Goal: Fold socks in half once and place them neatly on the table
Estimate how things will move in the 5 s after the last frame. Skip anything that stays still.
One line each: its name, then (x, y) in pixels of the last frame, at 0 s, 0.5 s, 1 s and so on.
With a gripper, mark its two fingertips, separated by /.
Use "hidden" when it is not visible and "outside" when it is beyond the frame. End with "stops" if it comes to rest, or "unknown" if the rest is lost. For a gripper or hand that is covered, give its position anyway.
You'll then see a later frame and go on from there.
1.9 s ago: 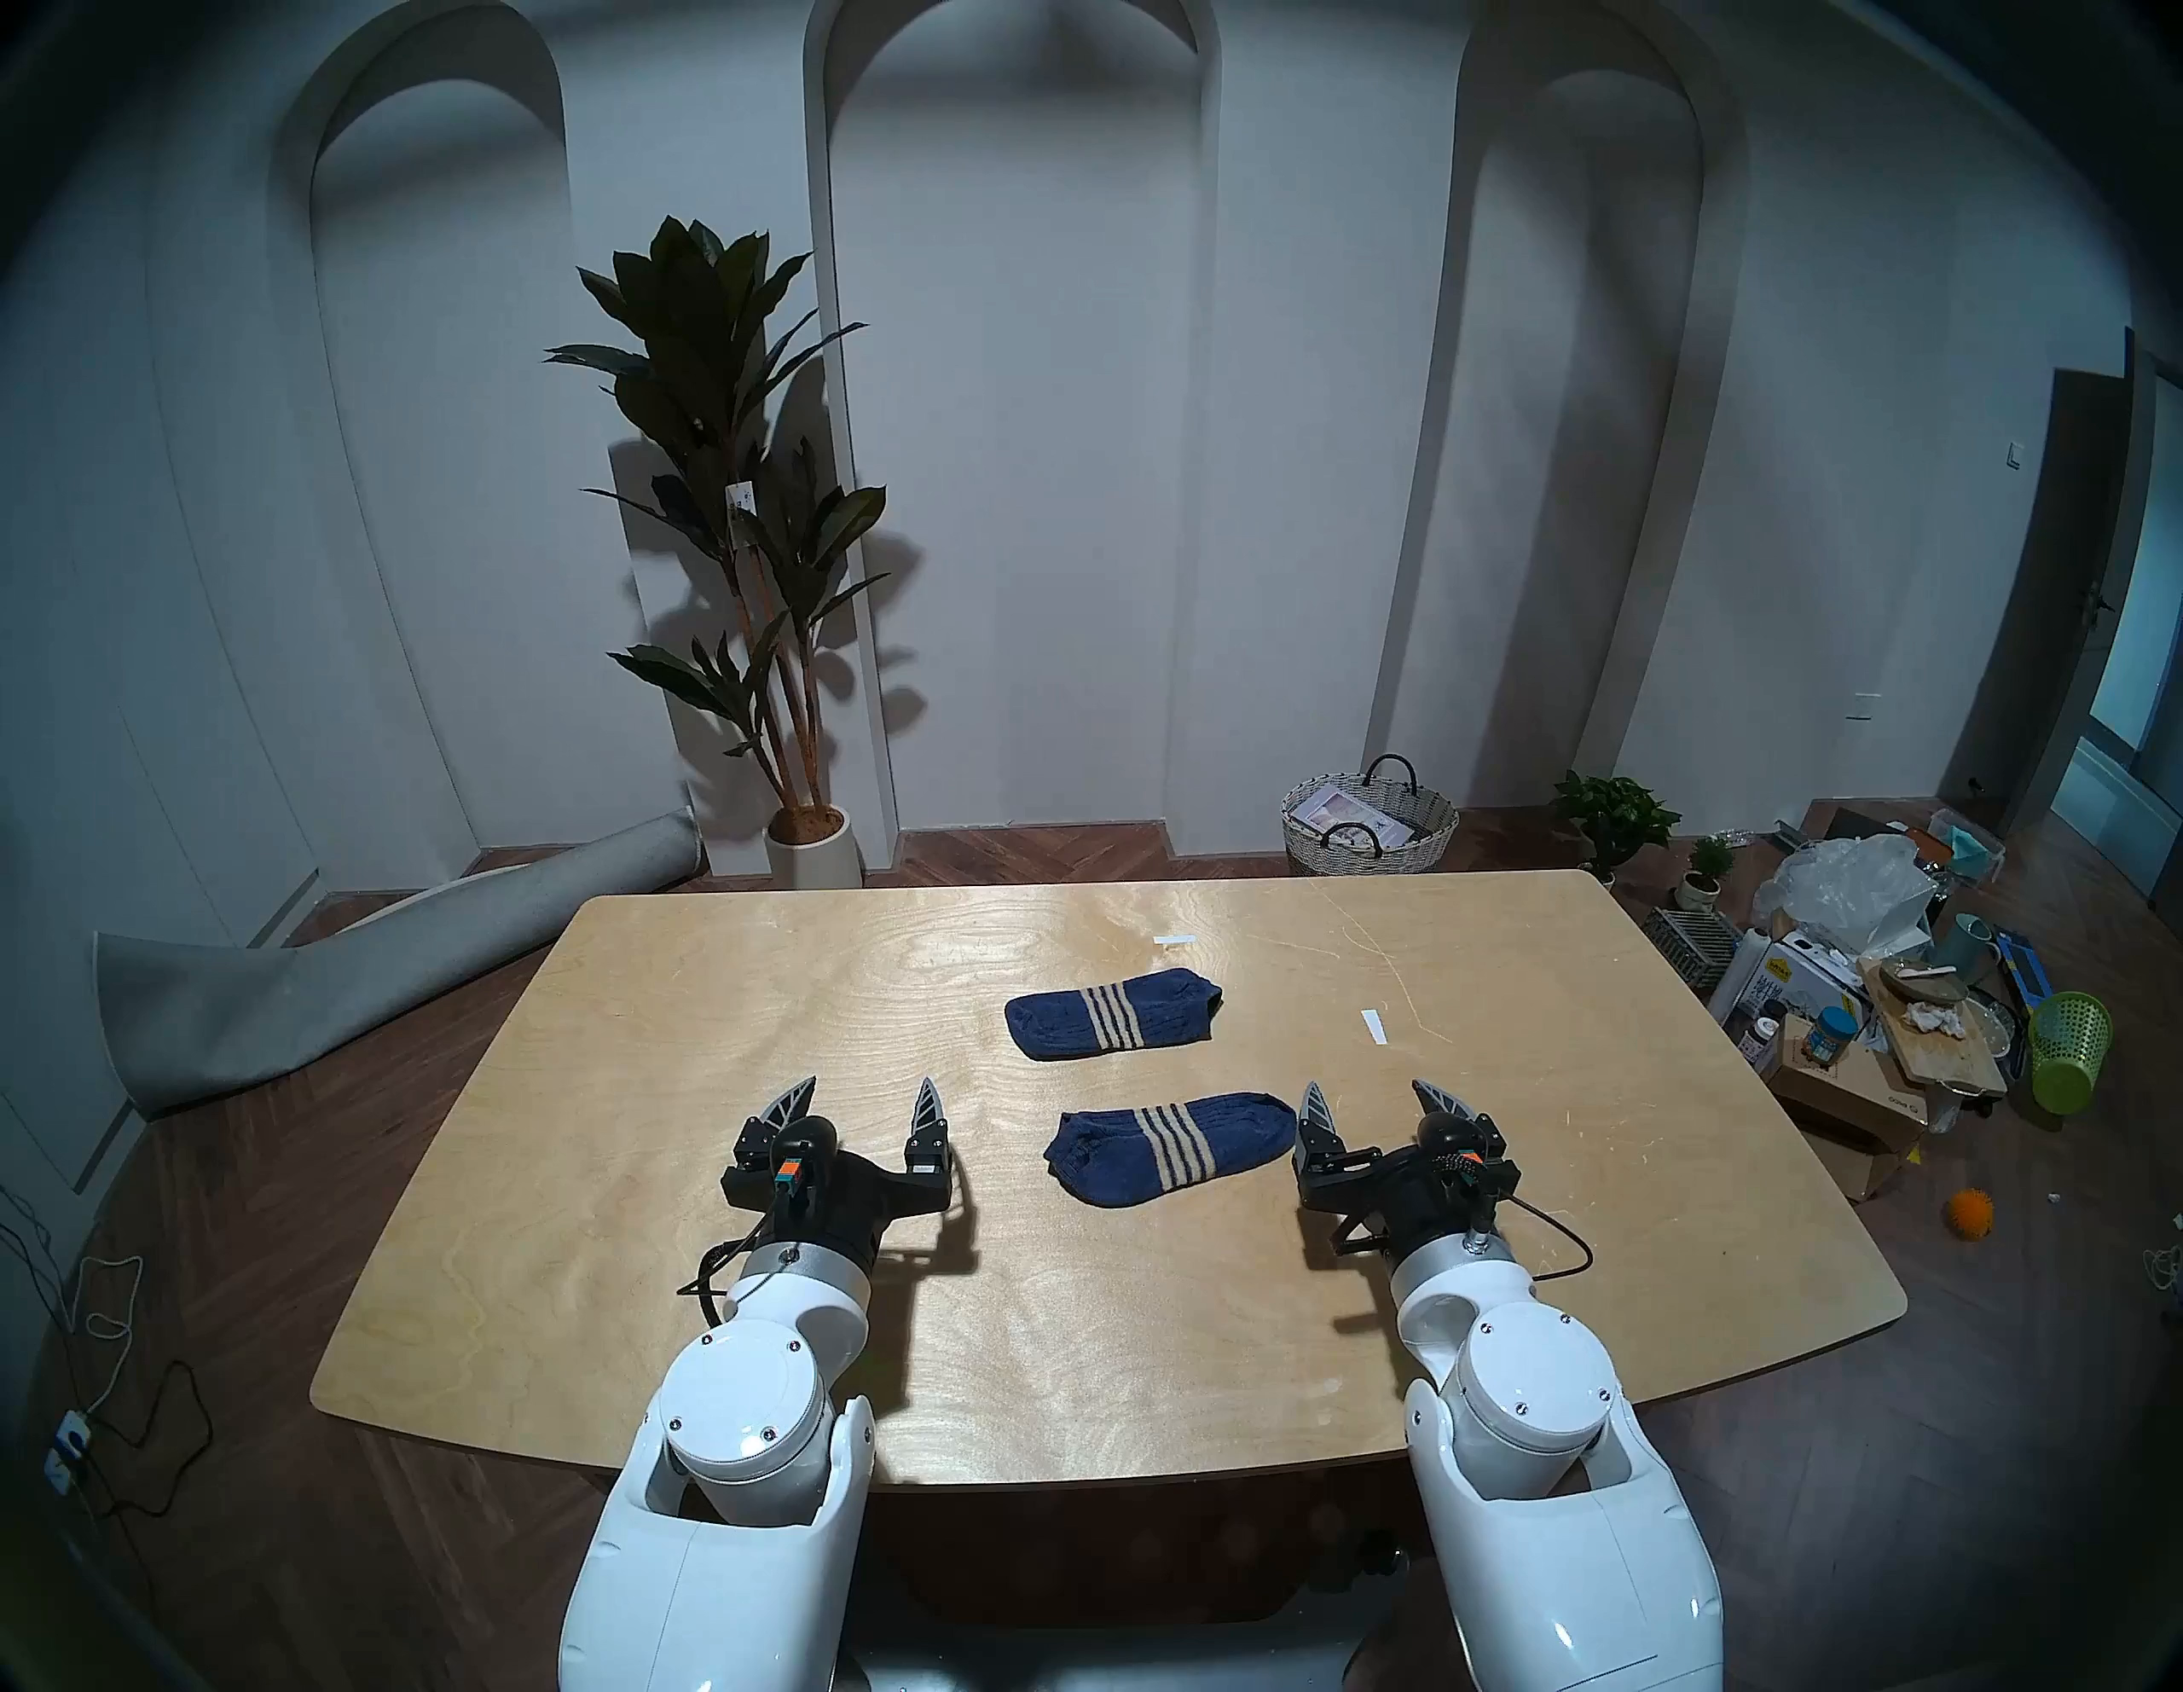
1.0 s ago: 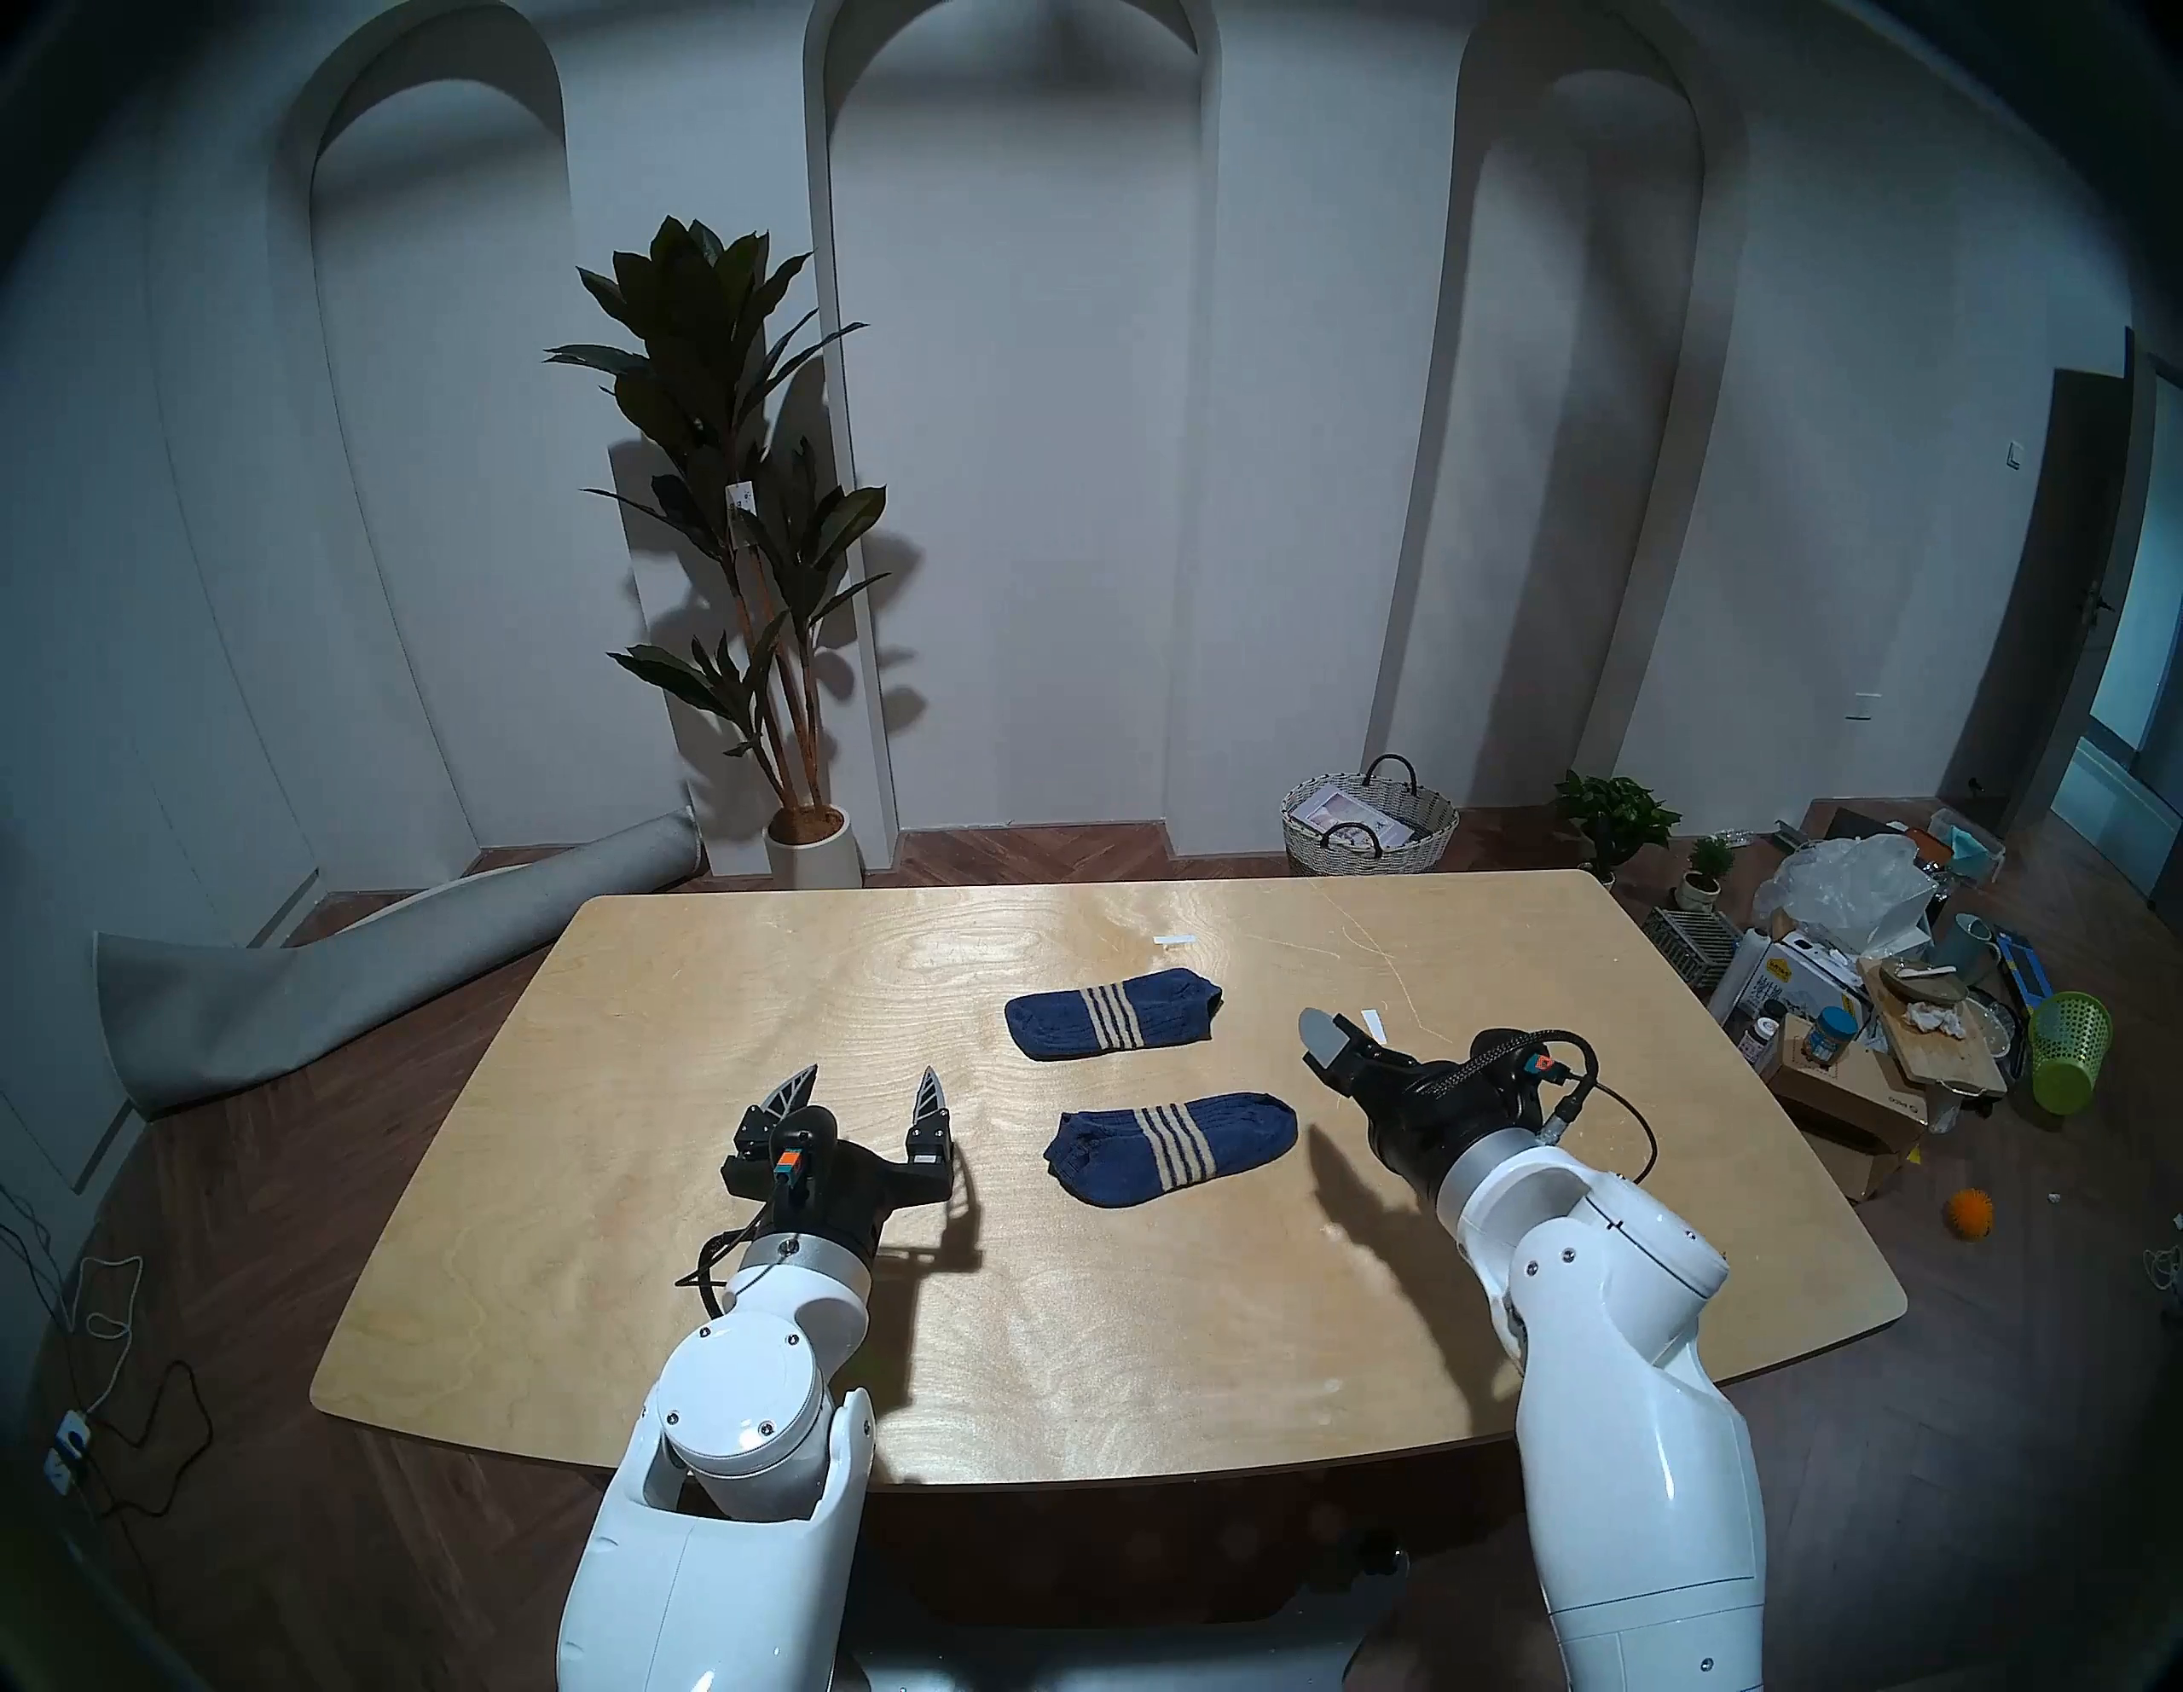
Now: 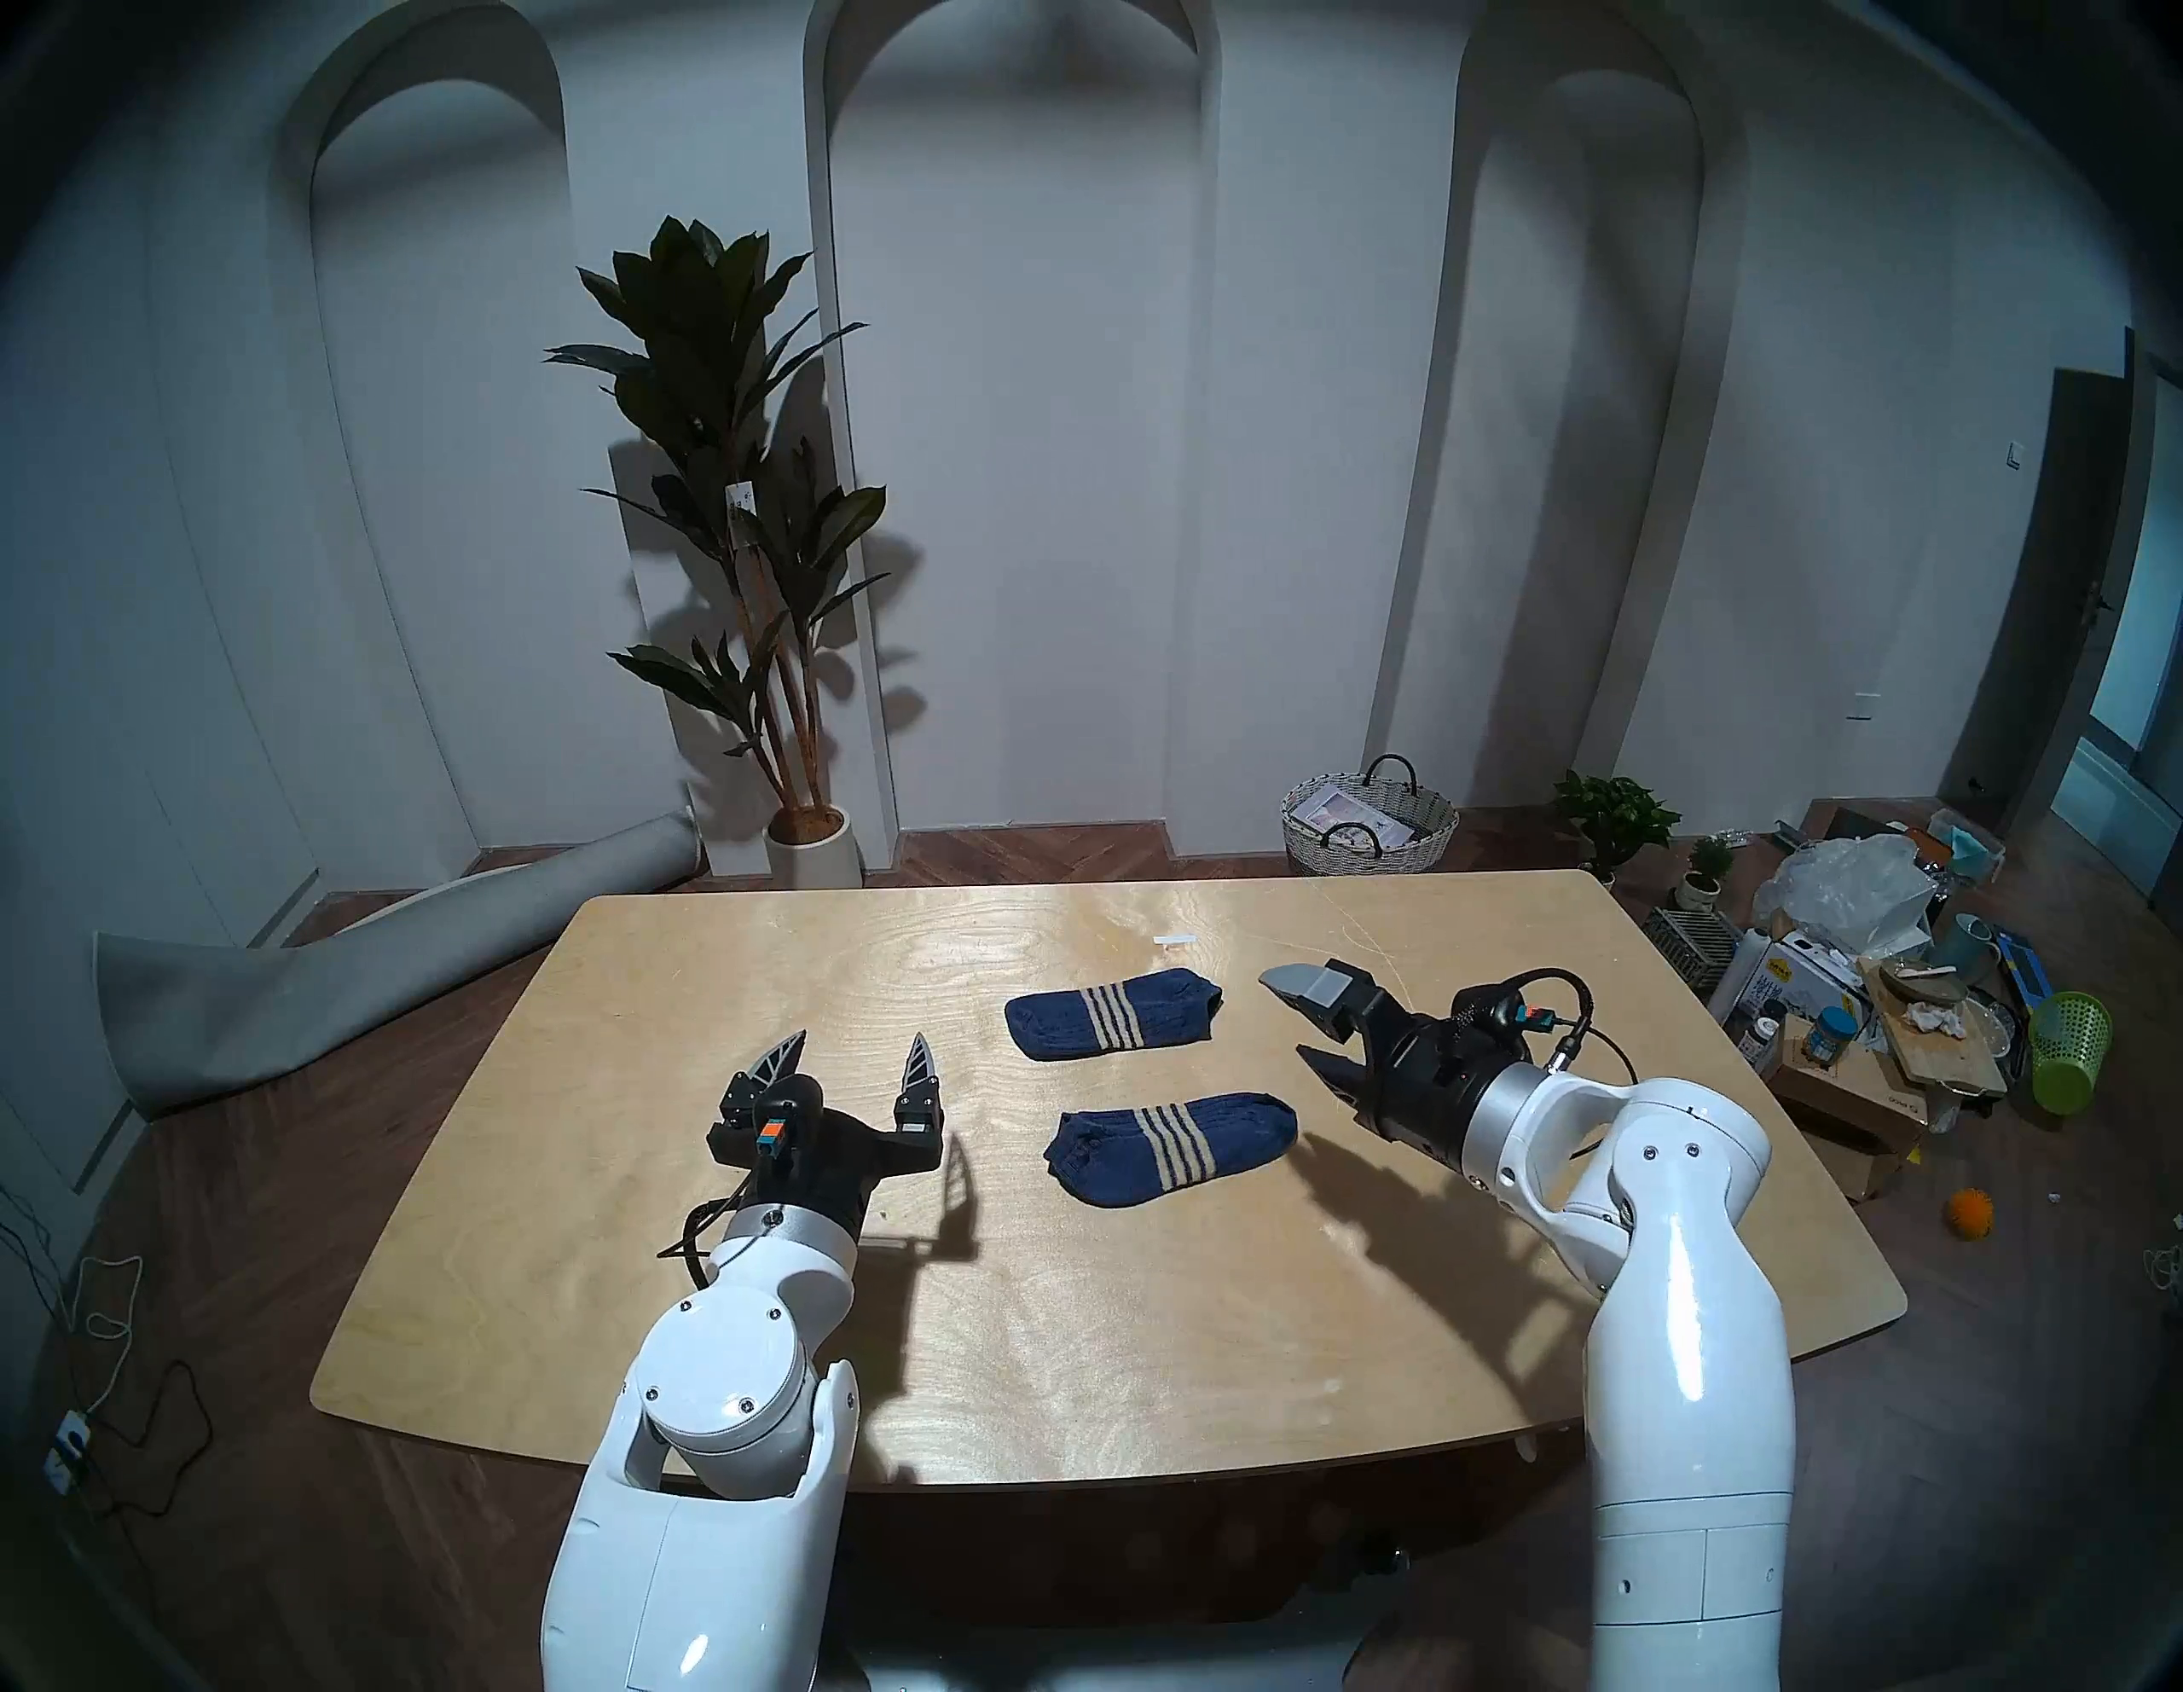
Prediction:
robot's right gripper: (1295, 1047)/(1260, 979) (1249, 1021)/(1231, 944) (1274, 1003)/(1261, 916) (1254, 1037)/(1248, 943) (1243, 1067)/(1242, 971) (1243, 1042)/(1249, 949) (1223, 1055)/(1224, 964) (1218, 1054)/(1216, 966) (1203, 1042)/(1199, 956) (1198, 1035)/(1190, 950) (1199, 1037)/(1194, 1002)

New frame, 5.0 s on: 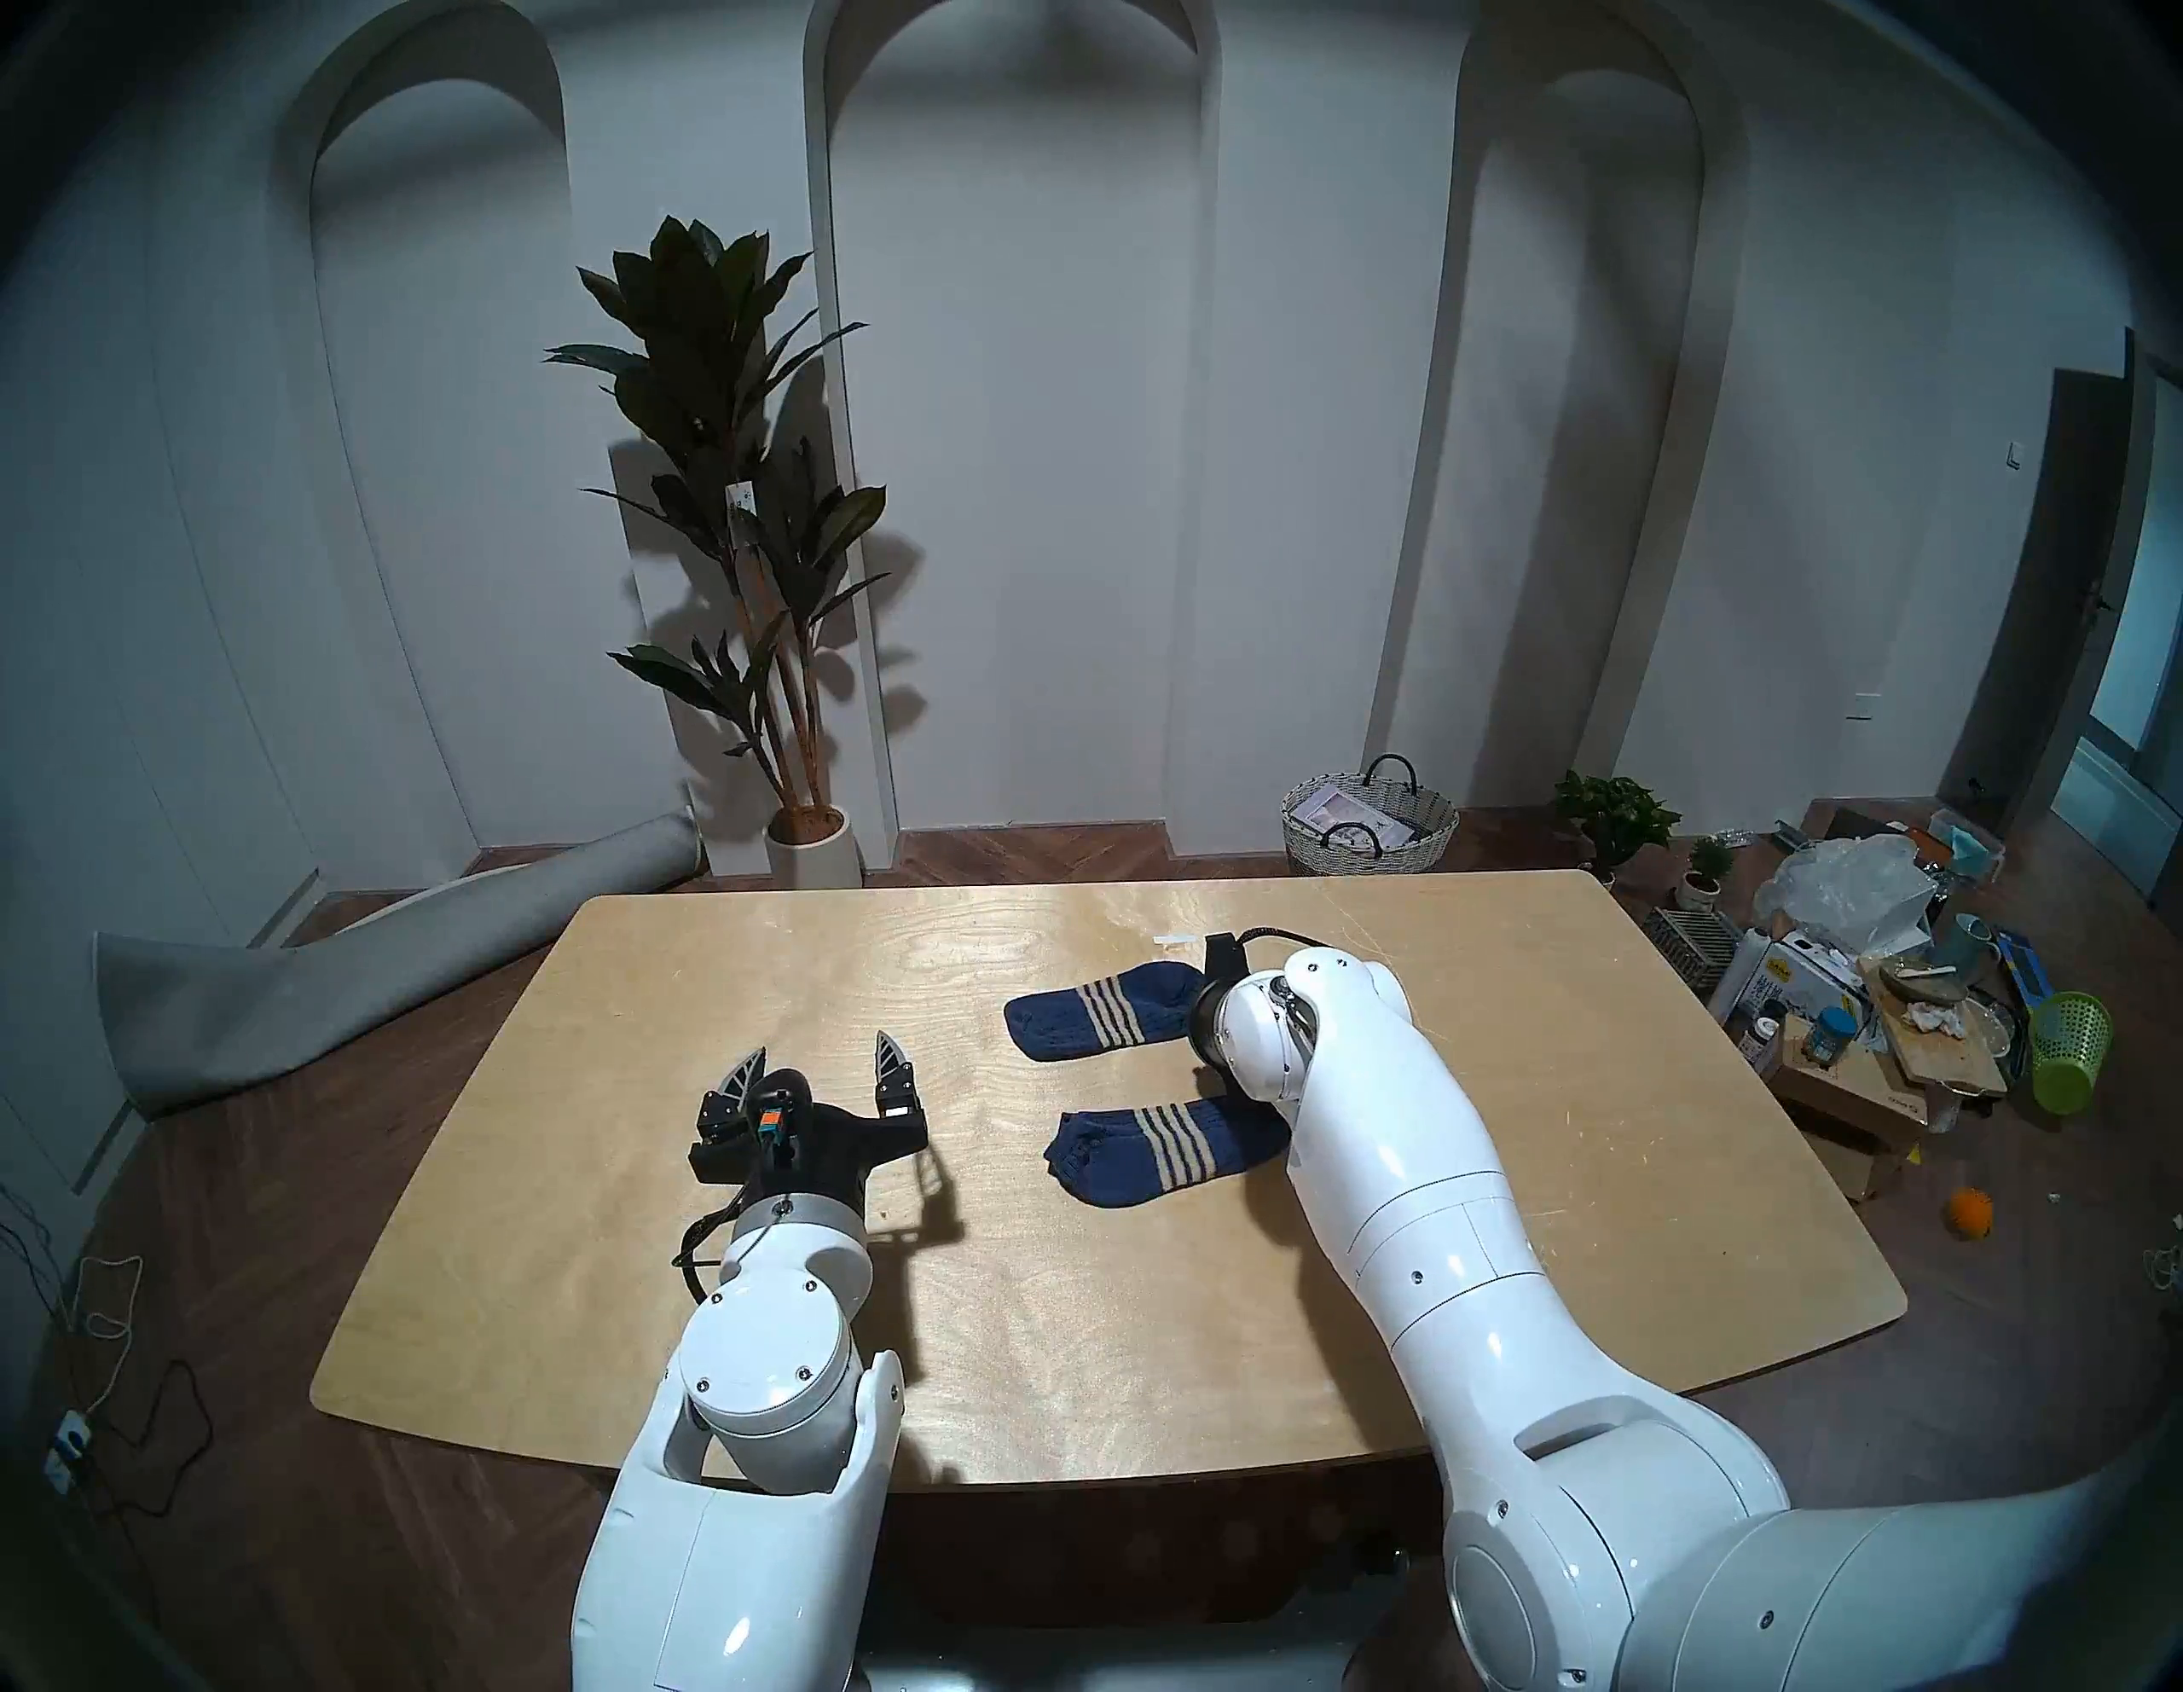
robot's left gripper: (770, 1053)/(876, 1038) (770, 1057)/(876, 1041) (741, 1080)/(849, 1057) (706, 1101)/(817, 1072) (676, 1120)/(790, 1084) (643, 1144)/(760, 1097) (617, 1168)/(736, 1113) (595, 1187)/(714, 1126) (633, 1147)/(756, 1097) (684, 1125)/(808, 1087) (757, 1062)/(881, 1043)
robot's right gripper: (1199, 1037)/(1194, 1002) (1221, 998)/(1220, 996) (1191, 955)/(1189, 952) (1158, 955)/(1155, 953) (1134, 970)/(1132, 969) (1102, 990)/(1099, 990) (1095, 1011)/(1093, 1012) (1095, 1009)/(1083, 1015) (1118, 925)/(1034, 941) (1182, 924)/(1106, 912) (1340, 932)/(1278, 895)

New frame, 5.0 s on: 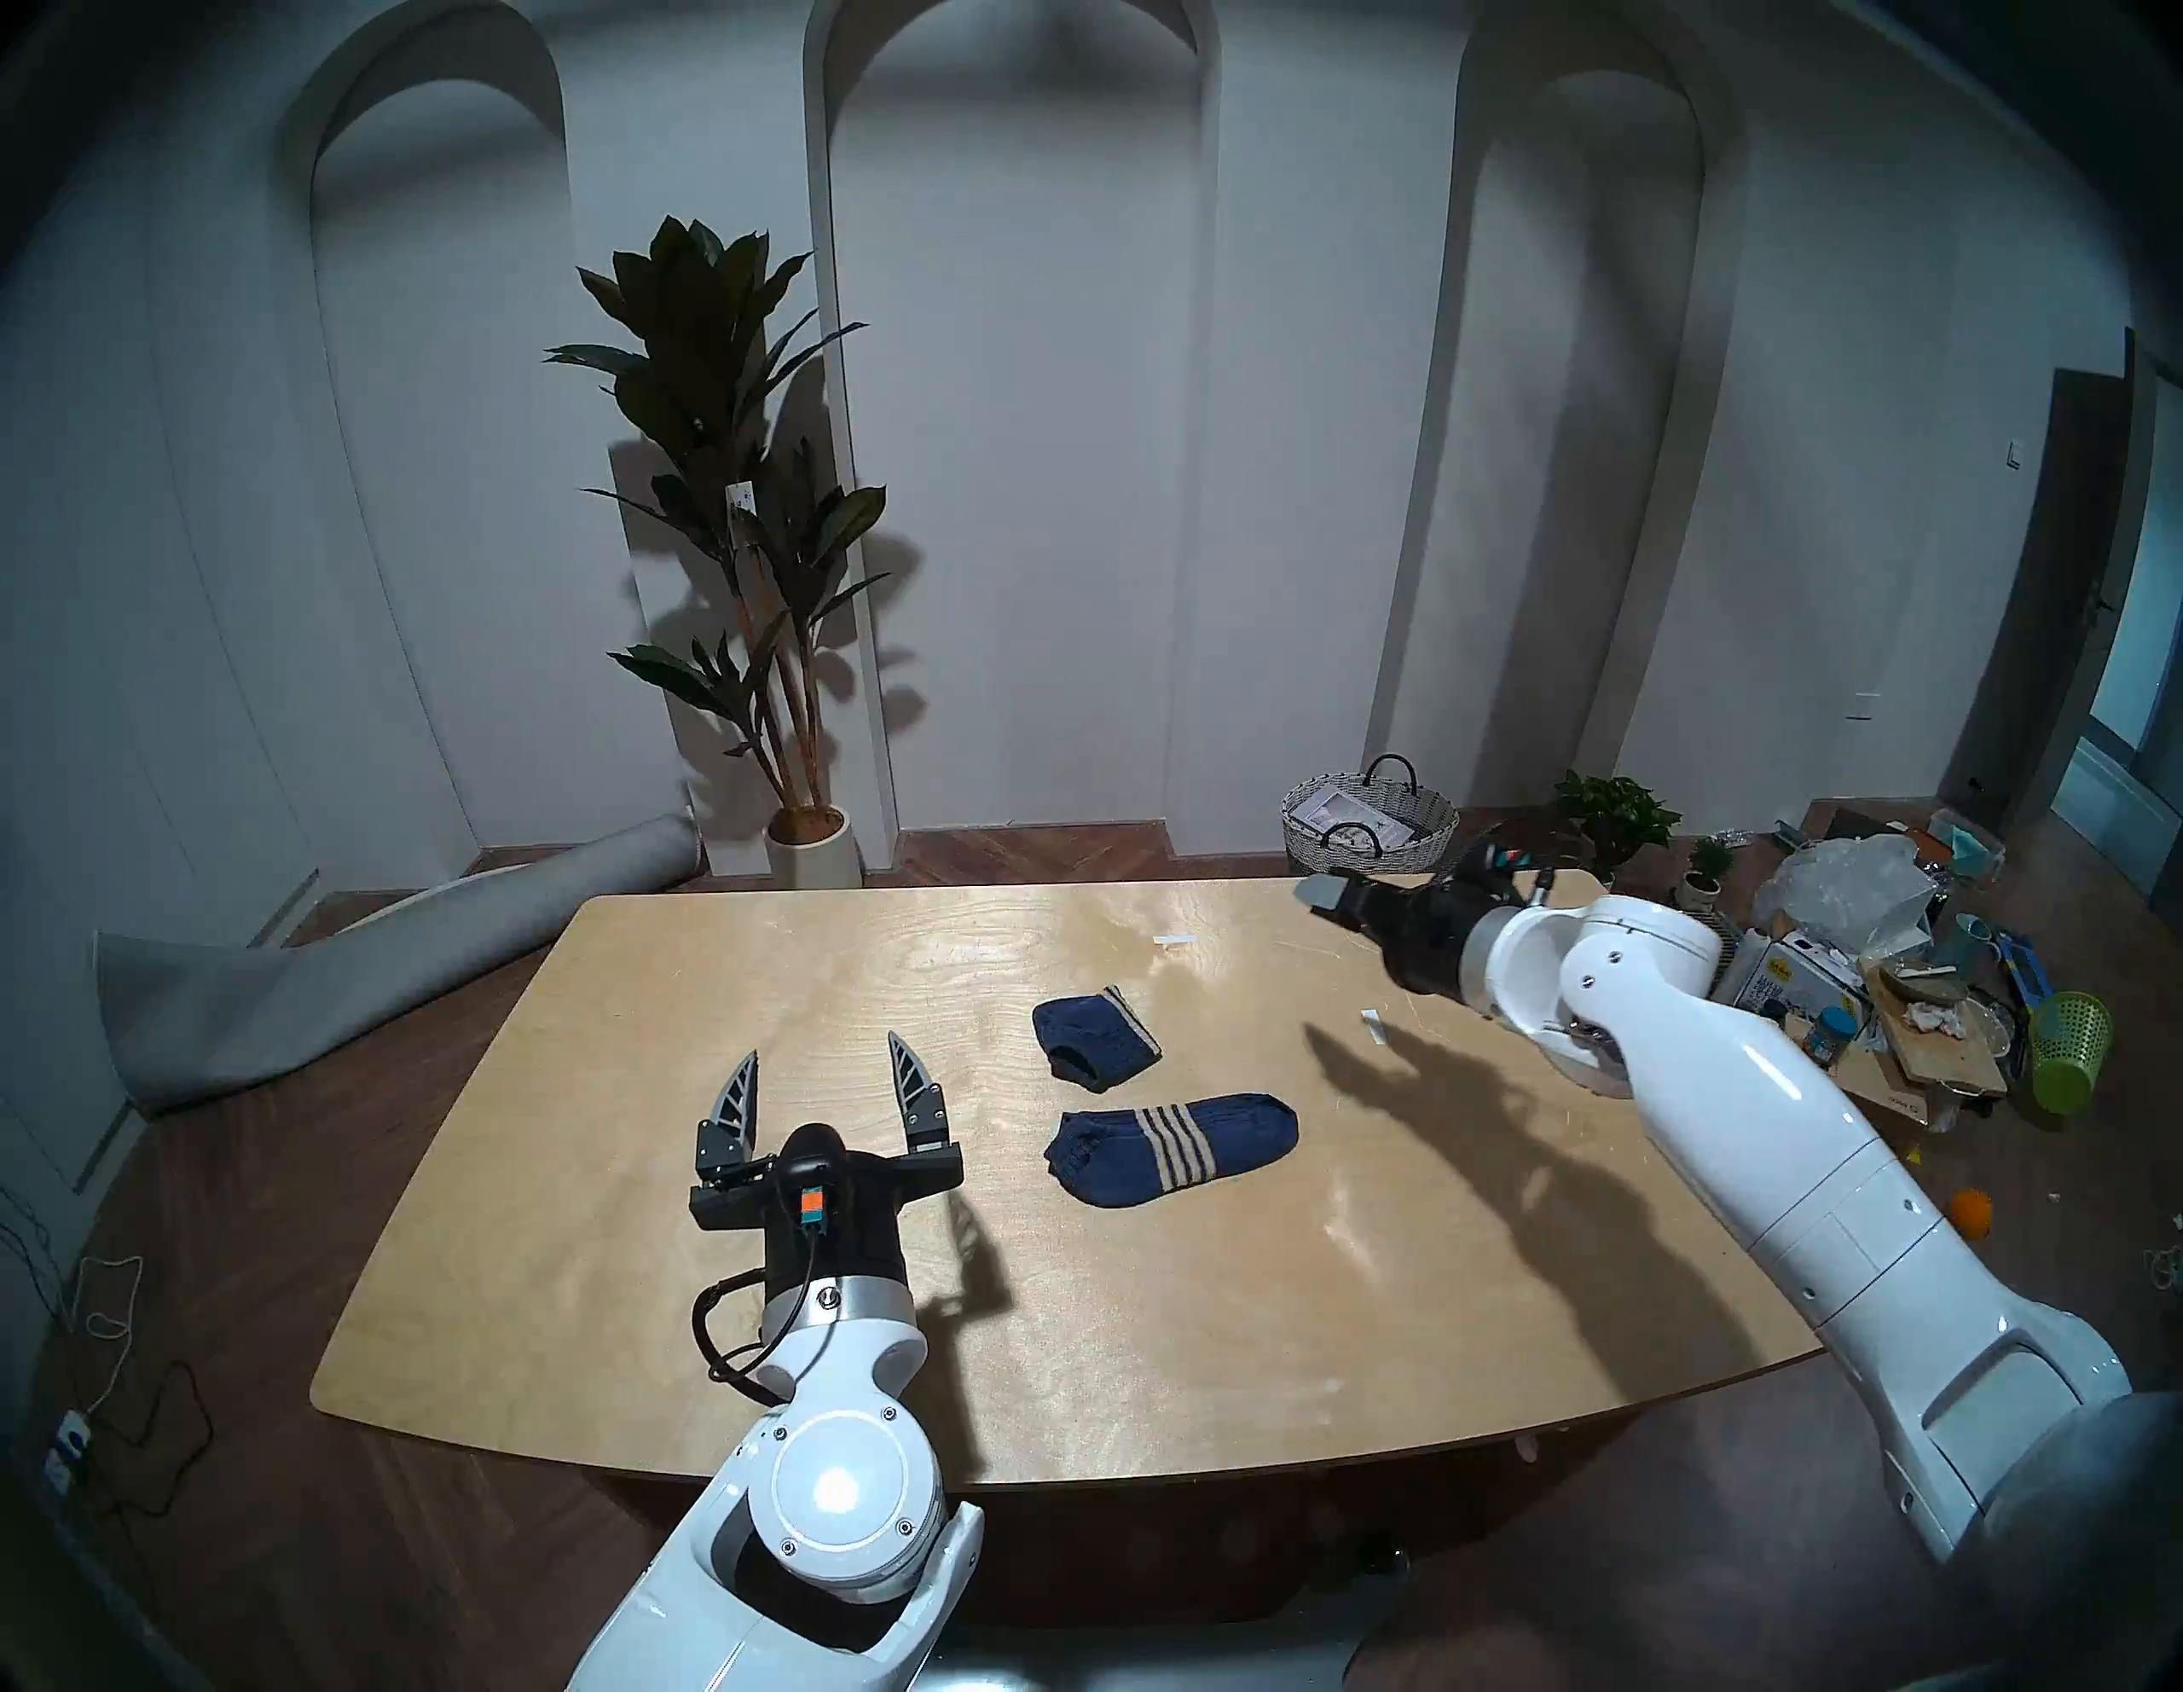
robot's left gripper: (761, 1058)/(885, 1040) (816, 999)/(932, 1003) (844, 987)/(947, 1024) (855, 1026)/(955, 1081) (858, 1050)/(968, 1070) (888, 1106)/(972, 1071) (897, 1078)/(938, 1005) (896, 1089)/(933, 1008) (927, 1143)/(966, 1056) (976, 1147)/(1028, 1062) (1010, 1165)/(1062, 1080)
robot's right gripper: (1352, 929)/(1292, 891) (1532, 874)/(1480, 826) (1556, 934)/(1506, 894) (1562, 949)/(1513, 913) (1553, 942)/(1507, 906) (1548, 929)/(1503, 892) (1544, 932)/(1502, 894) (1534, 929)/(1494, 892) (1531, 906)/(1494, 870) (1544, 915)/(1508, 879) (1547, 911)/(1513, 875)

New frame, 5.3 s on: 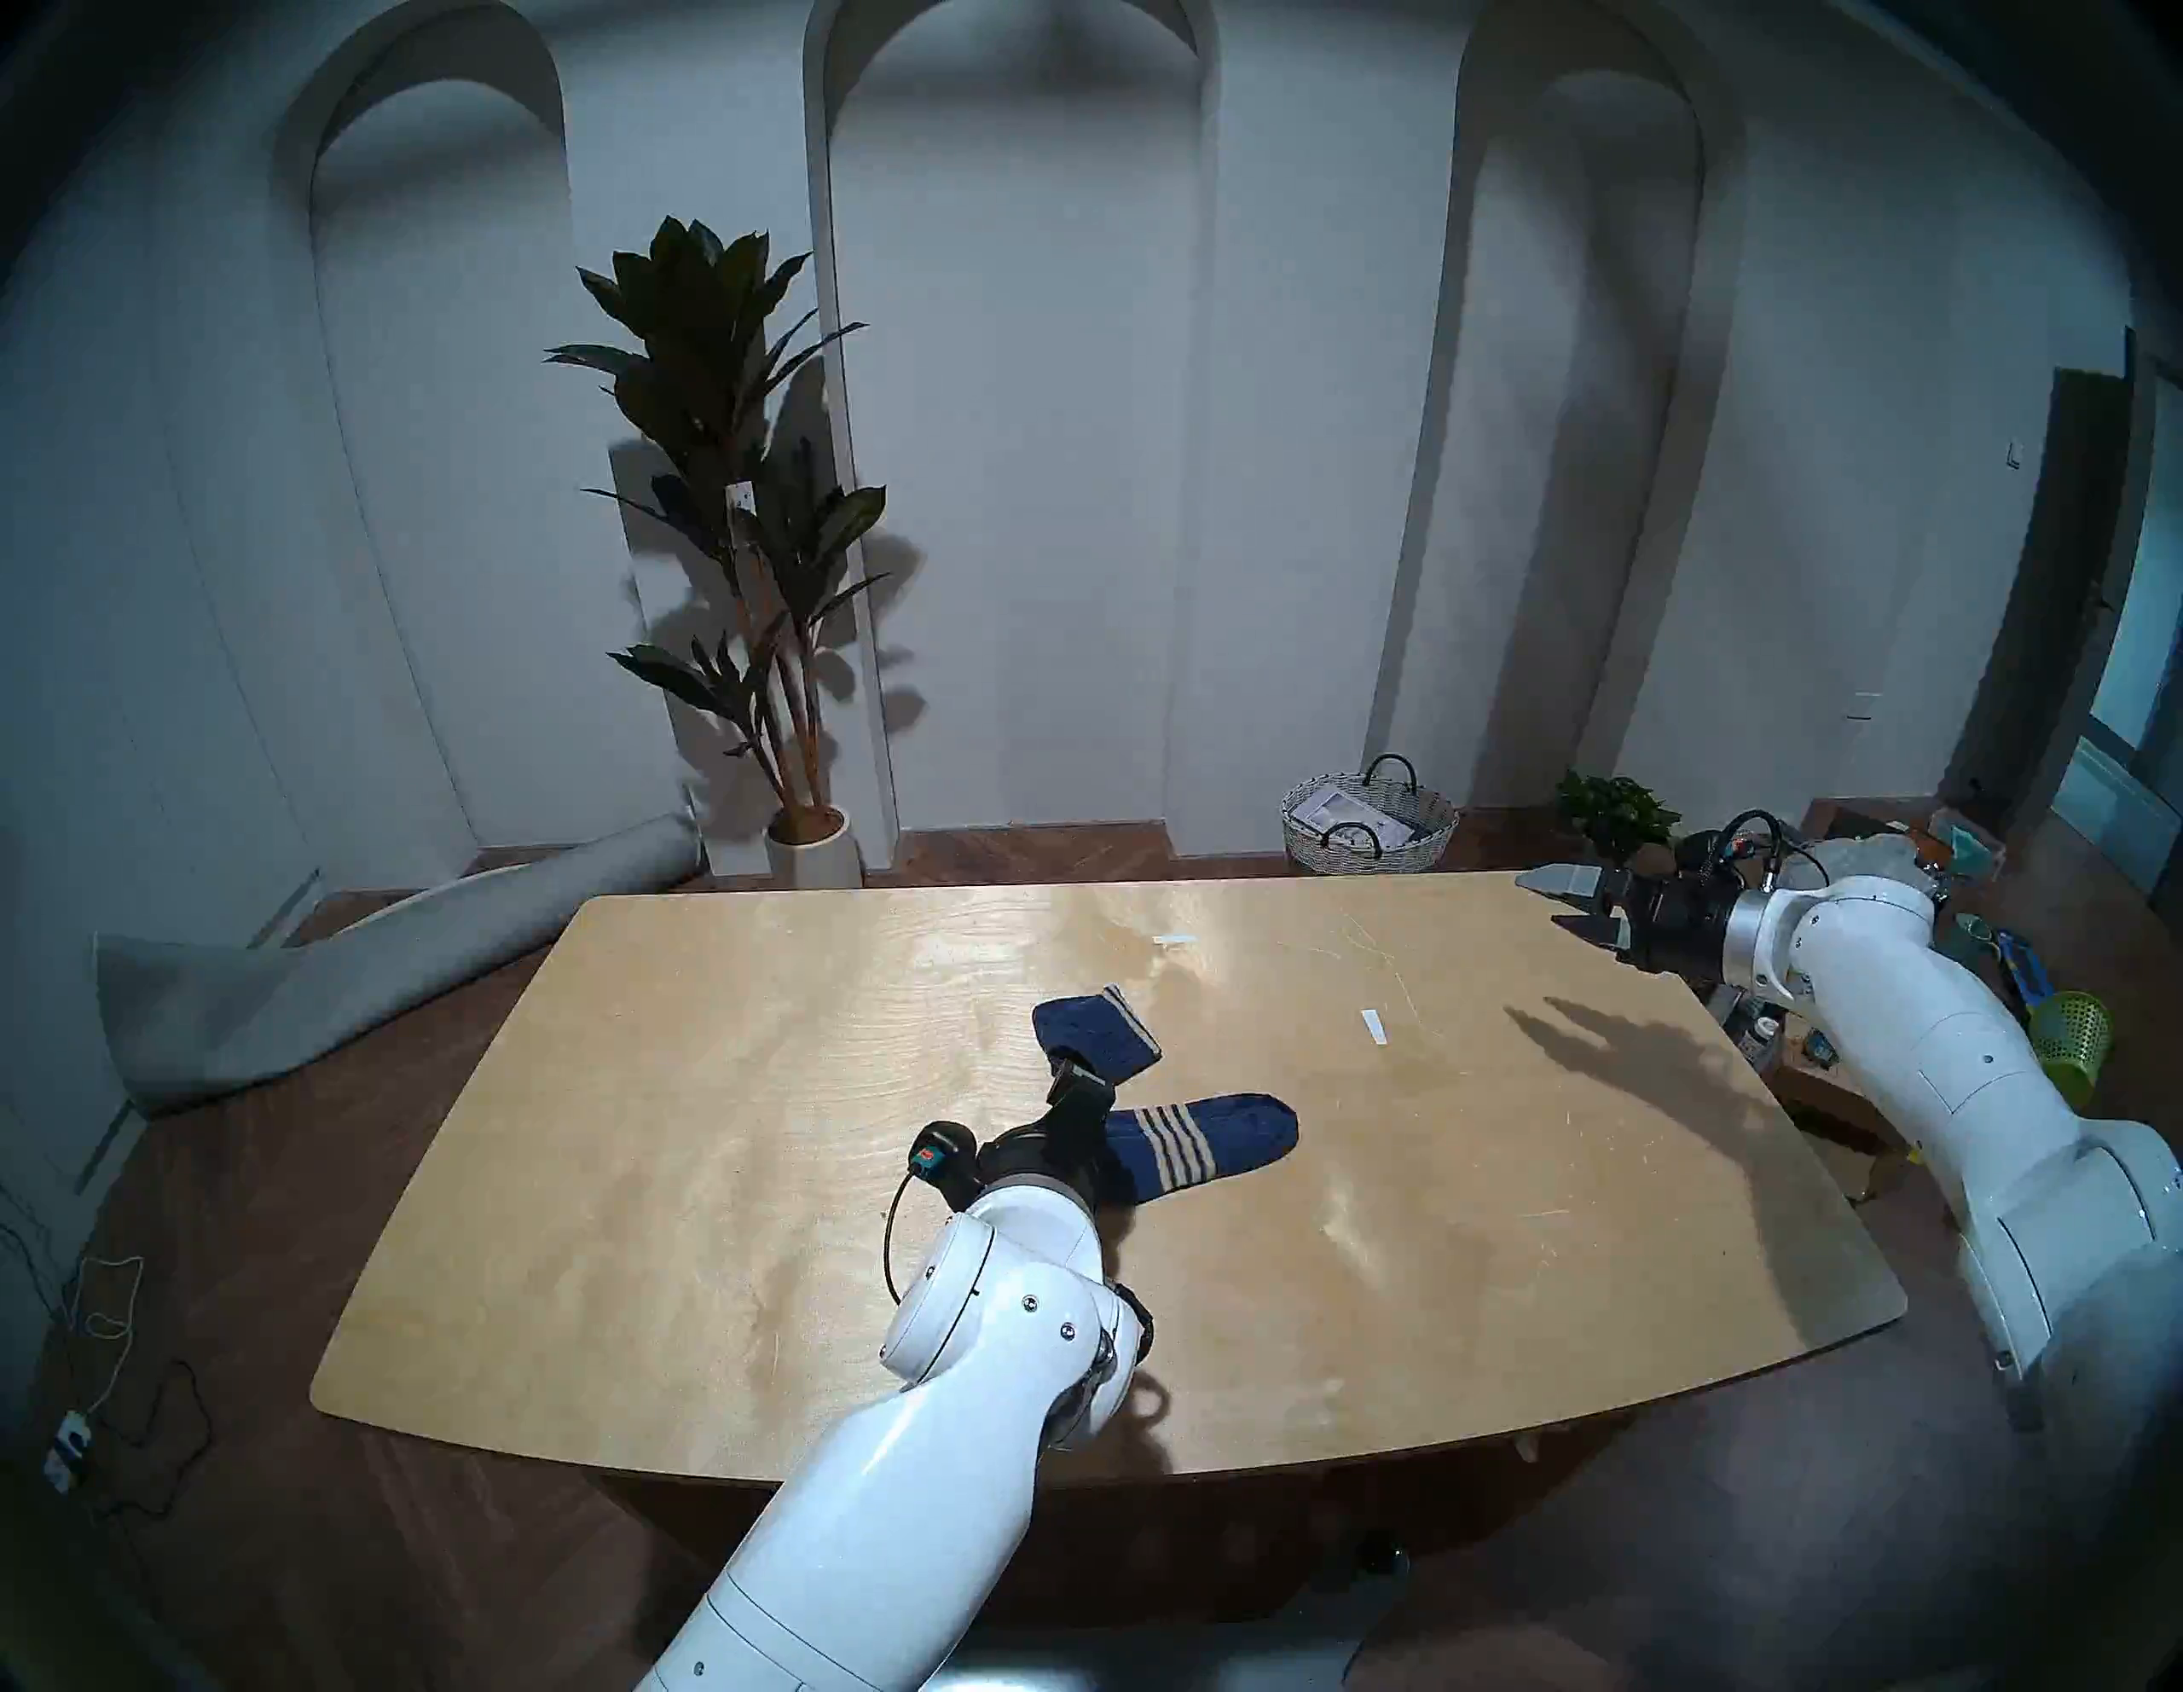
navy striped sock: (1170, 1146) (1170, 1146) (1183, 1143) (1155, 1138) (1115, 1133) (1078, 1133) (1075, 1133) (1105, 1131) (1136, 1128) (1158, 1125) (1170, 1122)
robot's left gripper: (1025, 1167)/(1075, 1083) (1058, 1164)/(1108, 1081) (1078, 1140)/(1098, 1112) (1075, 1128)/(1076, 1126) (1016, 1109)/(1018, 1106) (968, 1099)/(970, 1097) (995, 1104)/(997, 1102) (1044, 1077)/(1046, 1076) (1114, 1080)/(1117, 1079) (1154, 1068)/(1157, 1067) (1128, 1063)/(1131, 1061)
robot's right gripper: (1551, 917)/(1518, 881) (1554, 919)/(1520, 884) (1543, 905)/(1511, 869) (1547, 912)/(1515, 875) (1534, 920)/(1501, 884) (1510, 923)/(1476, 887) (1495, 926)/(1462, 890) (1499, 940)/(1464, 904) (1508, 941)/(1471, 905) (1509, 925)/(1472, 889) (1505, 917)/(1469, 881)

